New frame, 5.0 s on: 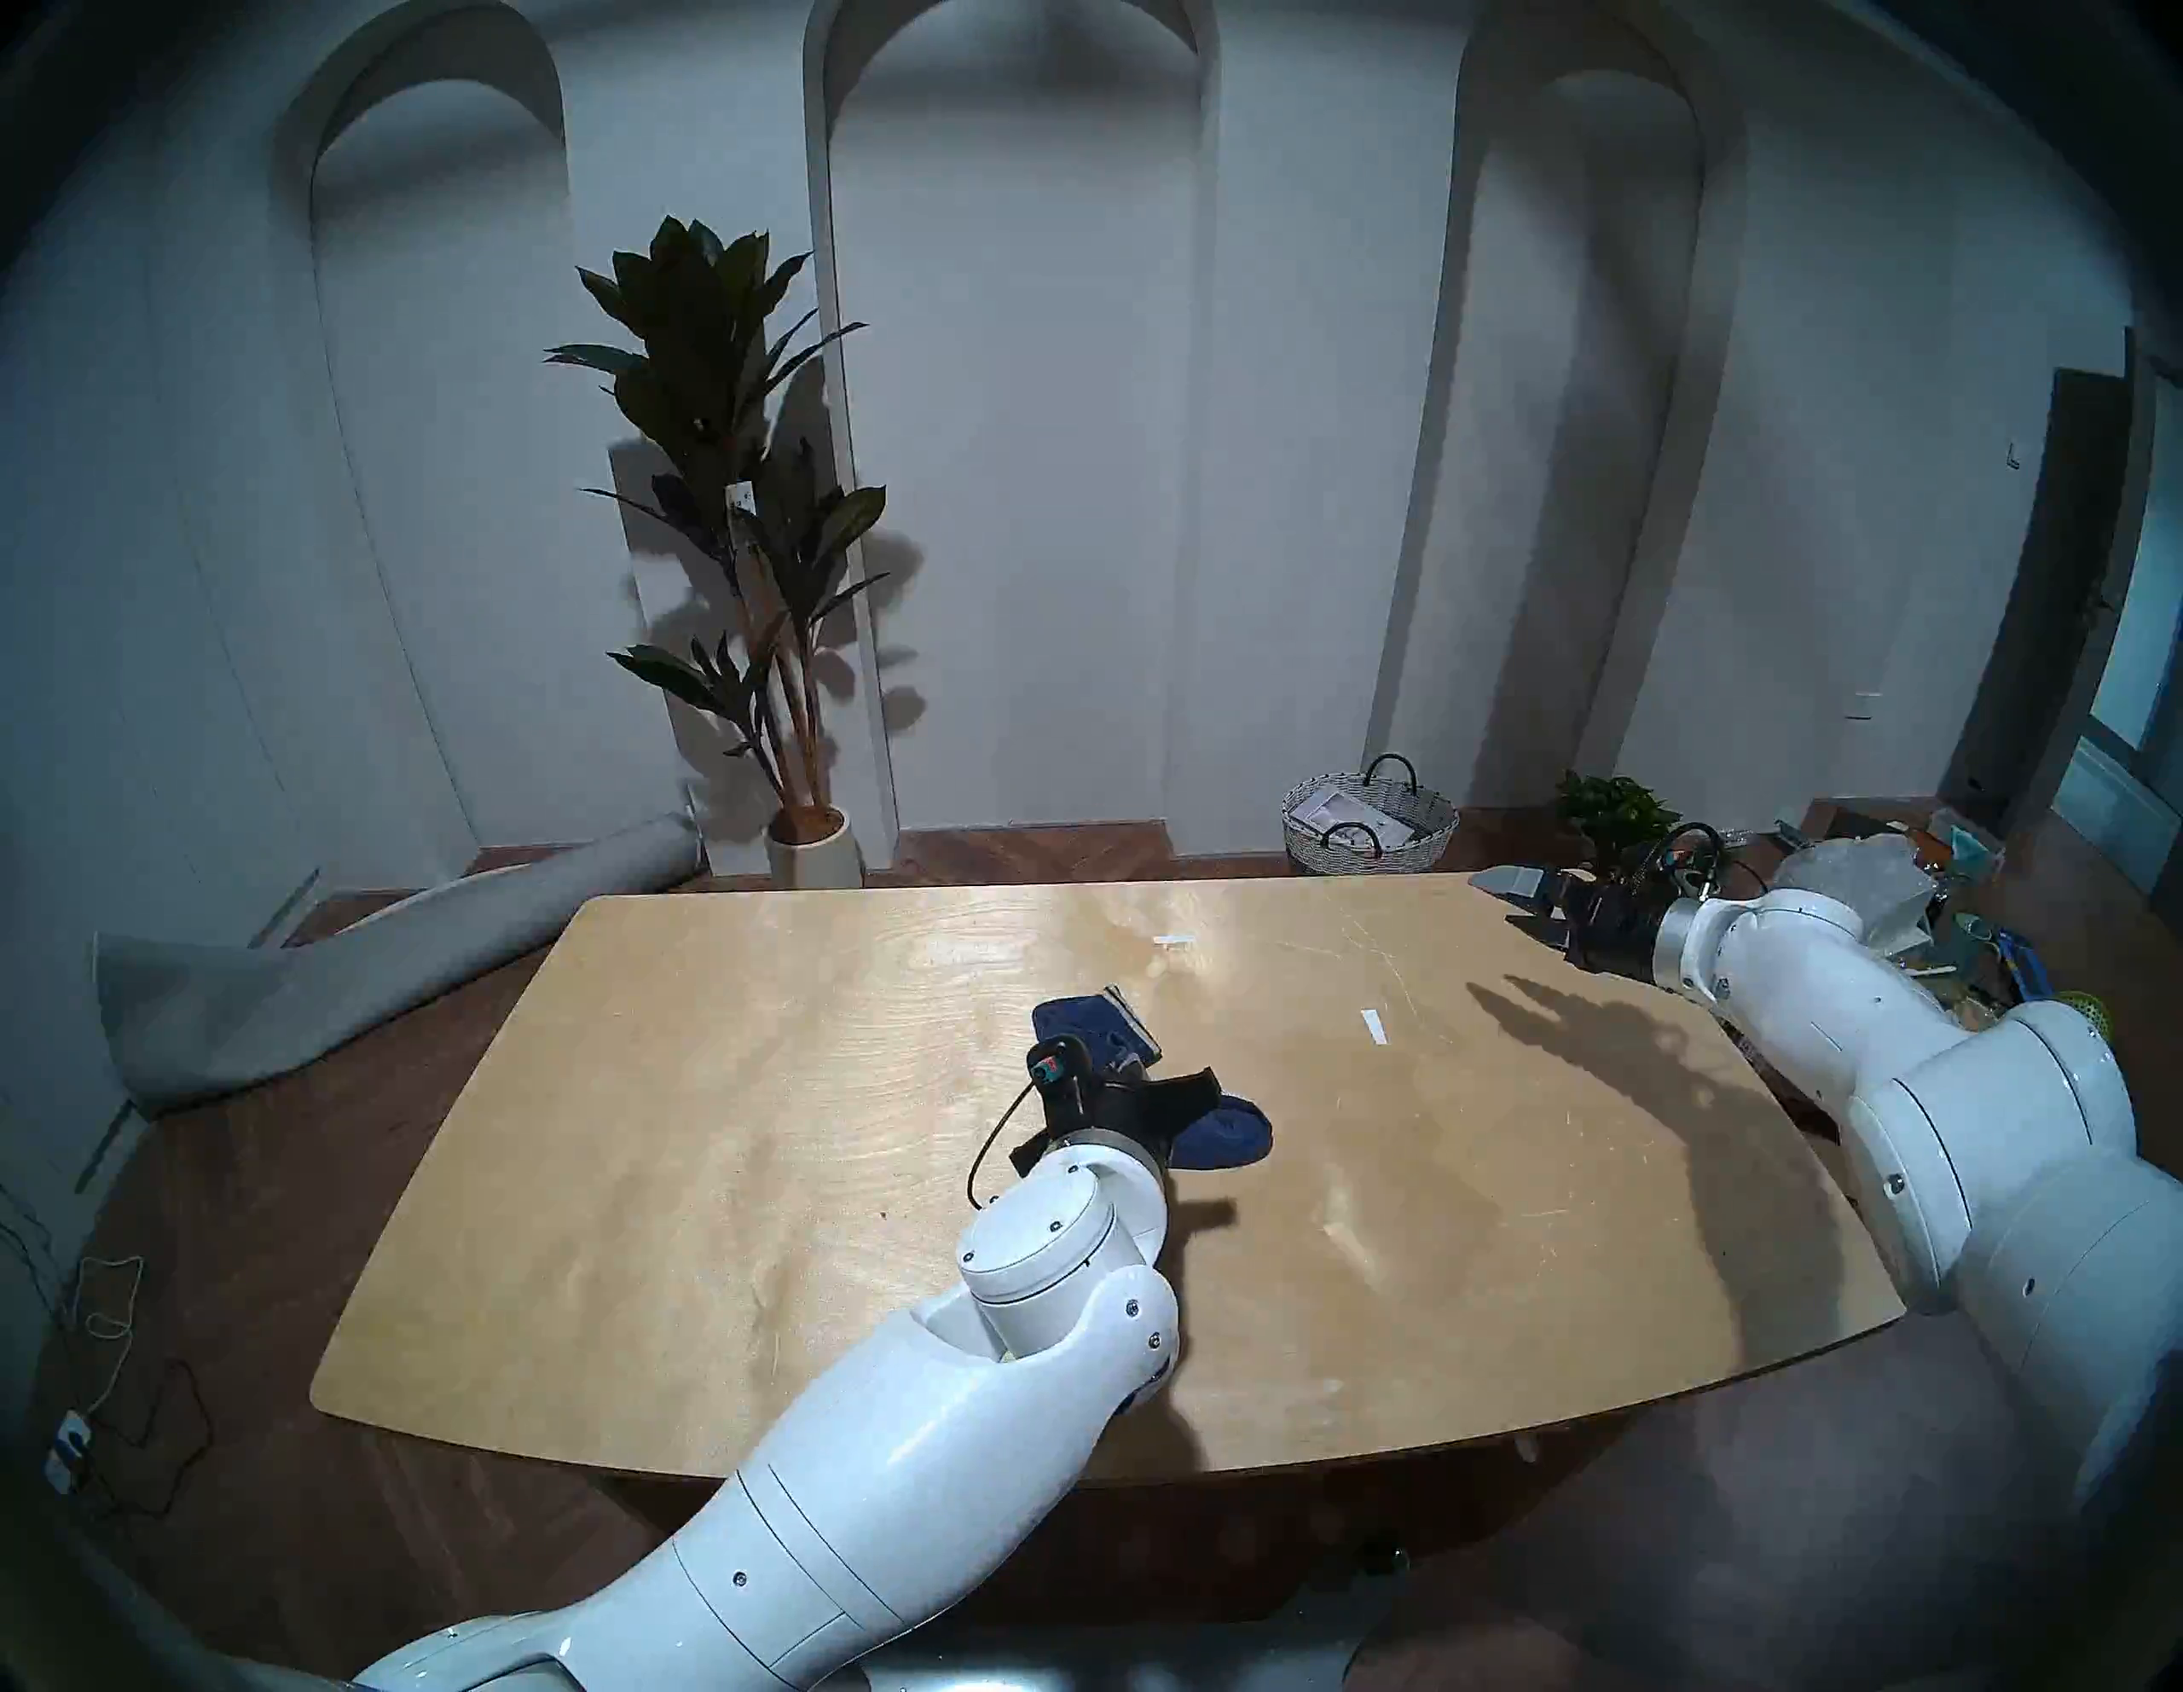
navy striped sock: (1170, 1122) (1125, 1120) (1078, 1122) (1098, 1122) (1166, 1122) (1145, 1114) (1119, 1113) (1138, 1124) (1166, 1128) (1163, 1116) (1118, 1121)
robot's left gripper: (1128, 1063)/(1131, 1061) (1021, 1056)/(1024, 1055) (1004, 1064)/(1007, 1063) (1083, 1089)/(1085, 1088) (1148, 1062)/(1152, 1062) (1108, 1022)/(1111, 1022) (1064, 1056)/(1067, 1055) (1119, 1063)/(1122, 1064) (1180, 1098)/(1183, 1099) (1095, 1049)/(1098, 1049) (1053, 1084)/(1056, 1084)
robot's right gripper: (1505, 917)/(1469, 881) (1481, 913)/(1447, 879) (1468, 911)/(1434, 877) (1472, 908)/(1438, 874) (1476, 902)/(1442, 867) (1474, 900)/(1442, 863) (1470, 900)/(1438, 862) (1477, 903)/(1445, 866) (1485, 906)/(1454, 868) (1484, 913)/(1452, 876) (1415, 955)/(1391, 918)

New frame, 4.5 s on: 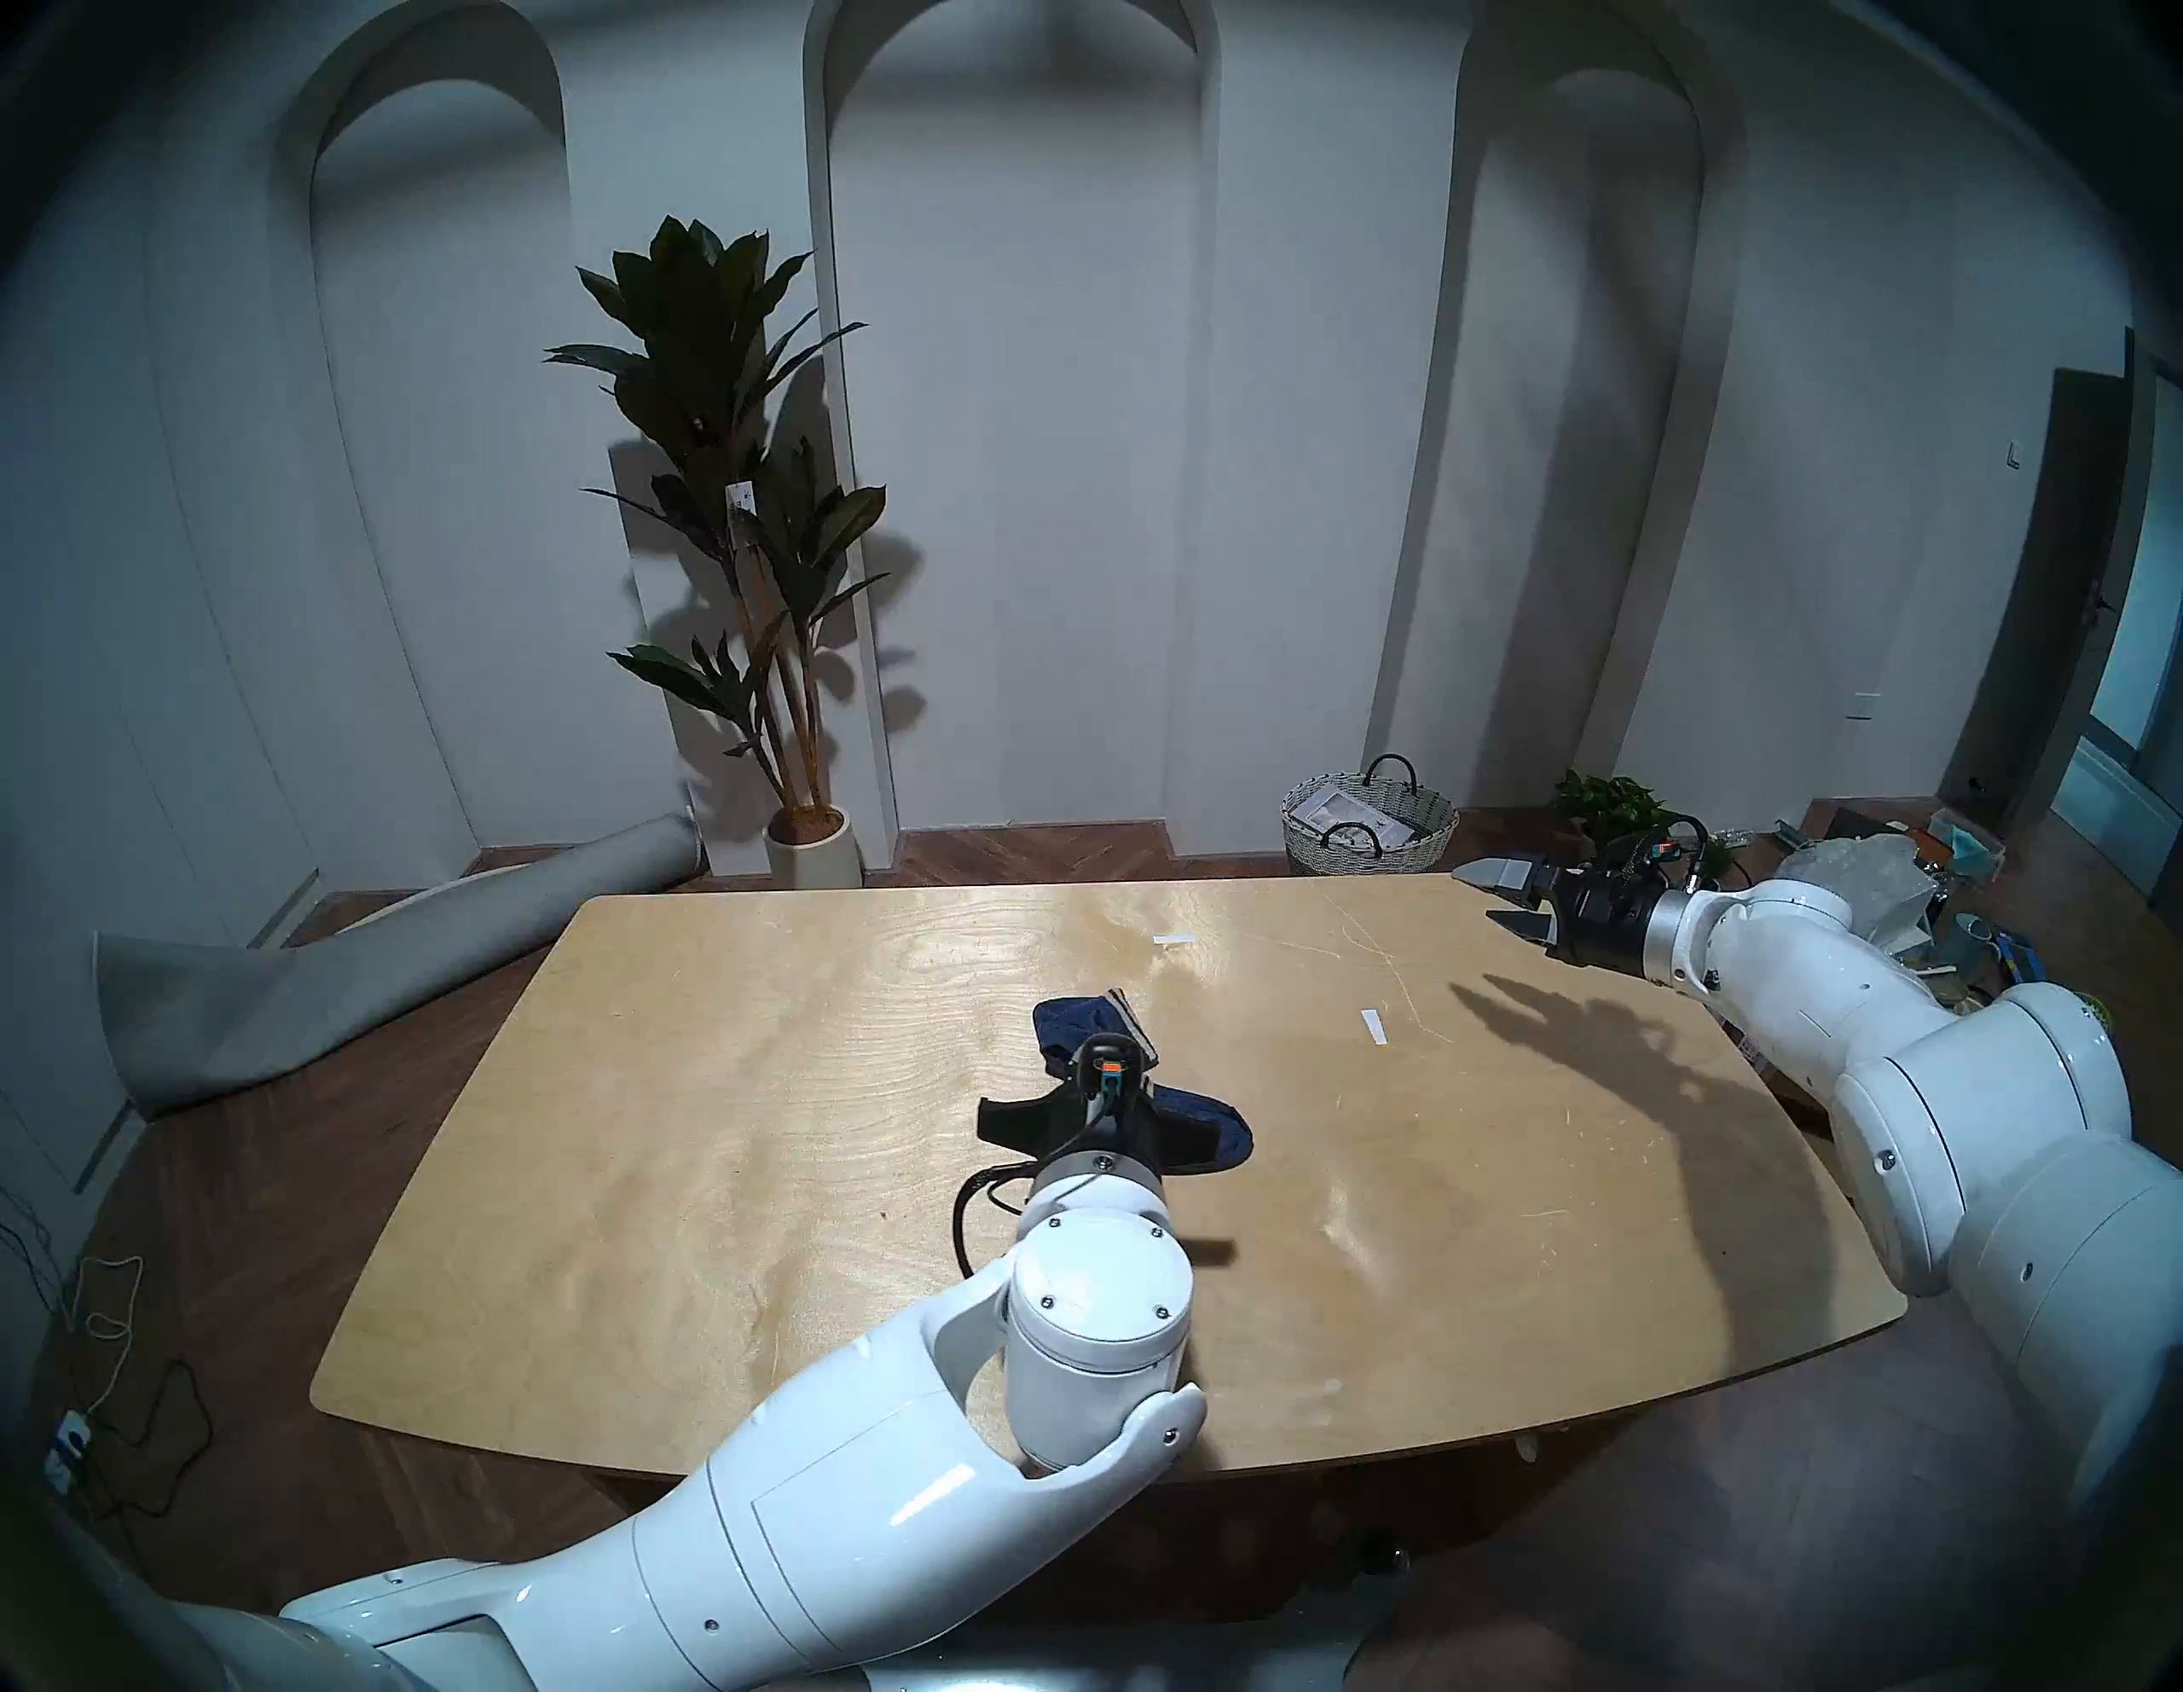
navy striped sock: (1163, 1116) (1118, 1121) (1109, 1122) (1109, 1123) (1109, 1126) (1115, 1129) (1133, 1129) (1143, 1126) (1173, 1129) (1179, 1138) (1185, 1146)
robot's left gripper: (1095, 1049)/(1098, 1049) (1053, 1084)/(1056, 1084) (1049, 1081)/(1052, 1082) (1058, 1088)/(1061, 1088) (1062, 1092)/(1065, 1093) (1069, 1082)/(1072, 1082) (1104, 1075)/(1107, 1076) (1150, 1087)/(1152, 1088) (1198, 1090)/(1201, 1092) (1234, 1118)/(1244, 1125) (1217, 1103)/(1302, 1165)
robot's right gripper: (1484, 913)/(1452, 876) (1415, 955)/(1391, 918) (1351, 1007)/(1329, 972) (1266, 1069)/(1238, 1036) (1210, 1072)/(1183, 1040) (1245, 1004)/(1226, 970) (1329, 925)/(1326, 880) (1441, 845)/(1442, 788) (1445, 830)/(1442, 771) (1447, 821)/(1444, 761) (1461, 833)/(1455, 775)

